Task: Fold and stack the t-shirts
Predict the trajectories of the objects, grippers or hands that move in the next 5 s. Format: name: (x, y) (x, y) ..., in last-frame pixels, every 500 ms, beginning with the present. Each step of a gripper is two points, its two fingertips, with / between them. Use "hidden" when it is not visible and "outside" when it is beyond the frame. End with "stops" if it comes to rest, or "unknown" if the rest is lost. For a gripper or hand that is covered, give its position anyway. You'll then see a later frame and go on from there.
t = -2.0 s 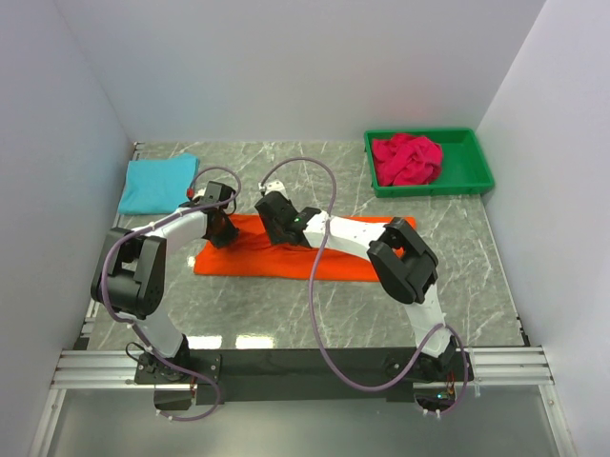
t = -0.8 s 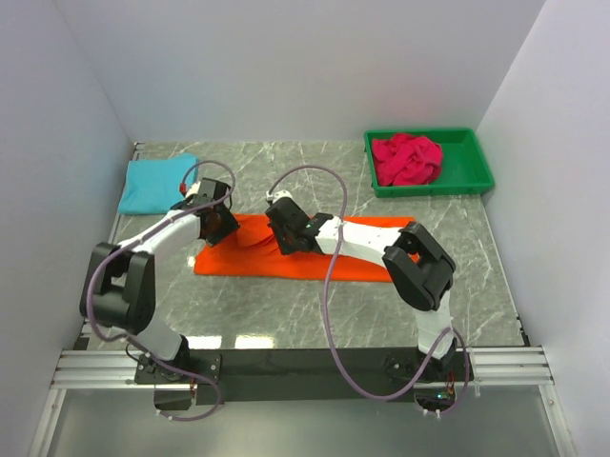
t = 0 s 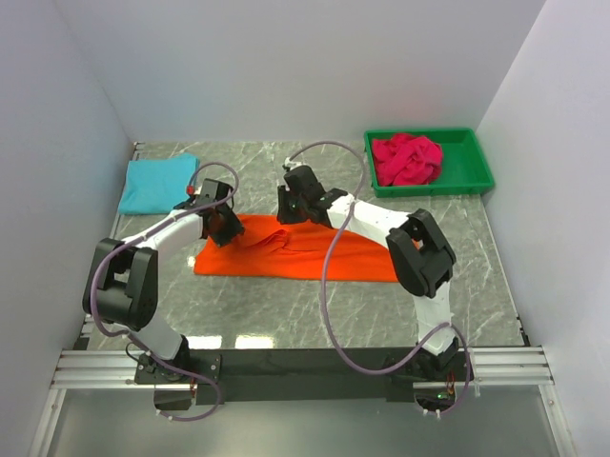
orange t-shirt: (309, 248) (309, 248) (309, 248) (309, 248) (309, 248) (309, 248) (309, 249) (306, 249) (290, 244) (283, 241) (283, 241)
robot's left gripper: (232, 241)/(242, 233) (235, 245)/(238, 243) (233, 245)/(235, 244) (231, 246)/(233, 245) (224, 237)/(233, 230) (224, 238)/(244, 224) (231, 252)/(246, 242) (232, 220)/(249, 213) (245, 184)/(264, 181) (252, 172)/(276, 167) (232, 140)/(261, 128)
robot's right gripper: (278, 219)/(284, 218) (275, 233)/(278, 232) (279, 241)/(280, 241) (282, 245)/(283, 244) (286, 239)/(291, 238) (330, 241)/(342, 239) (345, 266)/(357, 265) (329, 283)/(338, 280) (267, 300)/(275, 295) (279, 272)/(292, 265) (330, 274)/(343, 271)

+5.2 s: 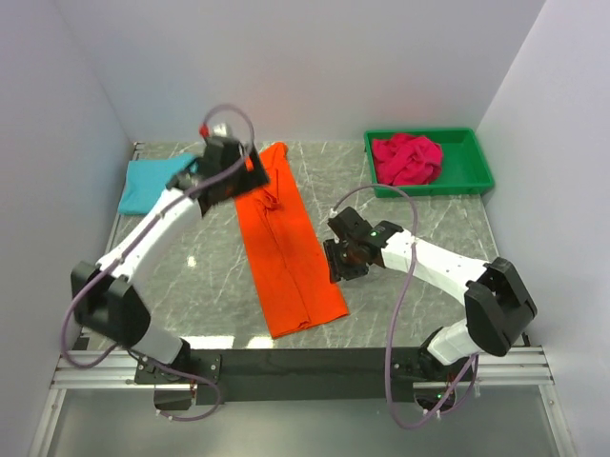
orange t-shirt: (283, 241) (283, 241) (283, 241) (283, 241) (283, 241) (283, 241) (283, 241) (283, 241) (282, 242) (278, 236) (272, 218)
robot's left gripper: (239, 191)/(268, 180) (252, 307)/(279, 297) (257, 327)/(280, 321) (260, 335)/(281, 331) (262, 336)/(283, 333) (258, 334)/(282, 330) (260, 335)/(277, 332) (274, 334)/(275, 333) (271, 336)/(271, 336) (264, 322)/(264, 322) (250, 258)/(250, 258)
robot's right gripper: (332, 281)/(344, 278) (338, 302)/(350, 300) (338, 307)/(350, 306) (338, 312)/(349, 310) (339, 315)/(348, 314) (343, 315)/(343, 315) (343, 315)/(343, 315) (343, 315)/(343, 315) (344, 315)/(344, 315) (332, 291)/(332, 291) (311, 237)/(311, 237)

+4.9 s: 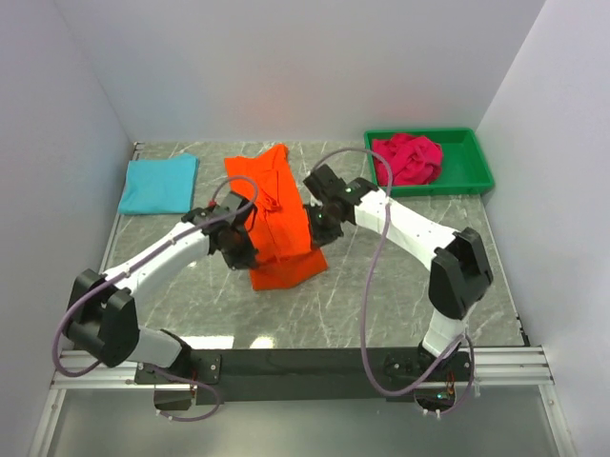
robot's left gripper: (254, 267)/(254, 267) (241, 243)/(241, 243) (241, 237)/(241, 237) (240, 232)/(240, 232) (238, 228)/(238, 228) (236, 233)/(236, 233) (224, 234)/(246, 223) (243, 234)/(257, 226) (254, 251)/(266, 246) (256, 254)/(267, 249) (239, 228)/(249, 222)
robot's right gripper: (314, 247)/(314, 247) (307, 224)/(307, 224) (307, 219)/(307, 219) (305, 215)/(305, 215) (302, 215)/(302, 215) (300, 214)/(300, 214) (299, 221)/(307, 221) (278, 224)/(282, 223) (274, 235)/(276, 235) (276, 197)/(280, 197) (285, 197)/(288, 198)

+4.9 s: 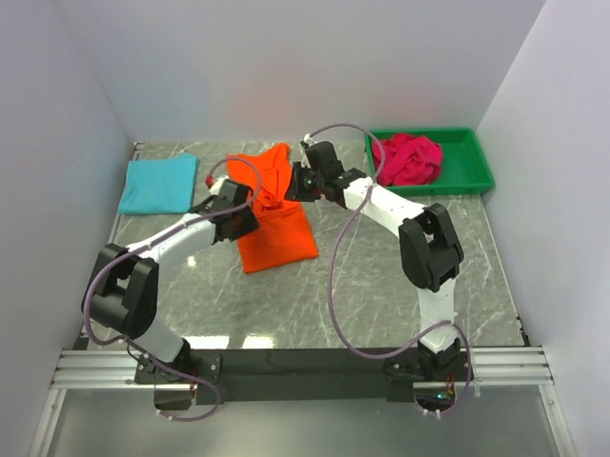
orange t-shirt: (271, 209) (271, 209) (270, 208) (270, 207) (270, 207) (270, 207) (270, 210) (270, 217) (270, 218) (273, 224) (286, 236)
robot's left gripper: (244, 232)/(255, 227) (242, 225)/(250, 221) (236, 219)/(253, 210) (230, 244)/(254, 229) (234, 267)/(253, 254) (243, 266)/(254, 258) (250, 268)/(252, 268) (252, 281)/(254, 280) (252, 281)/(254, 280) (252, 284)/(253, 284) (238, 299)/(252, 292)
robot's right gripper: (286, 197)/(290, 198) (289, 210)/(292, 211) (302, 206)/(305, 207) (311, 228)/(321, 232) (310, 246)/(320, 251) (316, 254)/(316, 254) (321, 261)/(321, 261) (320, 262)/(328, 265) (311, 260)/(319, 263) (324, 270)/(324, 270) (330, 279)/(337, 281)

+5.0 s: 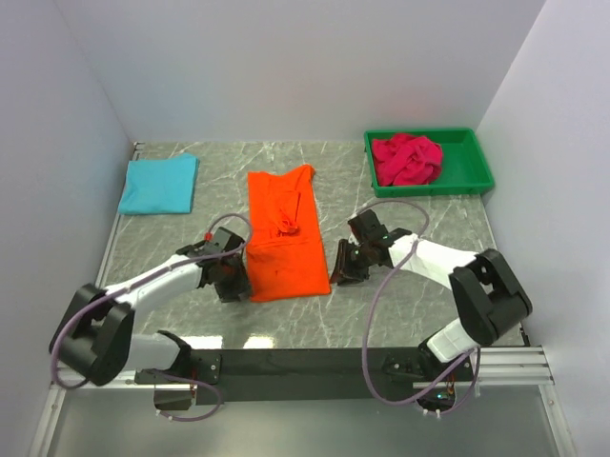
robot's left gripper: (240, 299)/(252, 293) (256, 275)/(261, 273) (258, 298)/(258, 298) (258, 298)/(258, 297) (251, 264)/(252, 263) (253, 245)/(254, 245) (245, 243)/(254, 237) (235, 283)/(262, 273) (242, 298)/(259, 292) (247, 301)/(260, 298) (259, 298)/(259, 298)
robot's right gripper: (331, 281)/(337, 283) (298, 274)/(304, 274) (281, 292)/(286, 293) (310, 280)/(313, 282) (313, 254)/(316, 255) (312, 237)/(314, 237) (322, 232)/(325, 233) (323, 259)/(342, 260) (326, 275)/(344, 276) (322, 280)/(340, 281) (323, 284)/(339, 285)

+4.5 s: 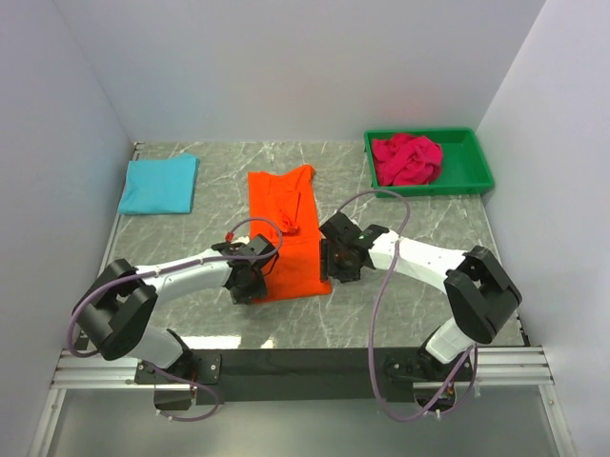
orange t-shirt: (286, 236) (286, 236) (286, 236) (286, 236) (286, 236) (289, 251) (293, 281) (290, 279) (288, 270) (288, 263) (288, 256)
robot's left gripper: (246, 301)/(260, 298) (259, 298)/(259, 298) (259, 297)/(259, 297) (259, 298)/(259, 298) (259, 299)/(259, 299) (261, 298)/(261, 298) (266, 342)/(266, 342) (258, 295)/(258, 295) (254, 276)/(254, 276) (248, 257)/(248, 257) (245, 254)/(245, 254)
robot's right gripper: (322, 280)/(340, 281) (323, 284)/(339, 285) (322, 285)/(336, 286) (322, 290)/(333, 290) (322, 291)/(322, 291) (332, 294)/(332, 294) (348, 337)/(348, 337) (333, 286)/(333, 286) (324, 255)/(324, 255) (310, 224)/(310, 224) (300, 218)/(300, 218)

